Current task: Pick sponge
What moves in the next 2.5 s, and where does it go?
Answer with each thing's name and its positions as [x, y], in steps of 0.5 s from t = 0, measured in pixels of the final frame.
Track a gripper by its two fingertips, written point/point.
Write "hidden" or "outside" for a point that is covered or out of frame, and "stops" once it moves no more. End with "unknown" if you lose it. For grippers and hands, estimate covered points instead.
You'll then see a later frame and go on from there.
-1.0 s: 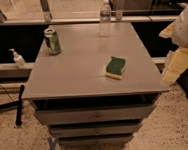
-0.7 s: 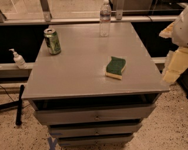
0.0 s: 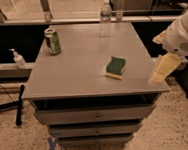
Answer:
robot gripper: [150, 83]/[153, 40] [138, 79]/[145, 43] [125, 75]/[137, 45] [116, 73]/[130, 48] [112, 73]/[125, 52] [108, 74]/[119, 56]

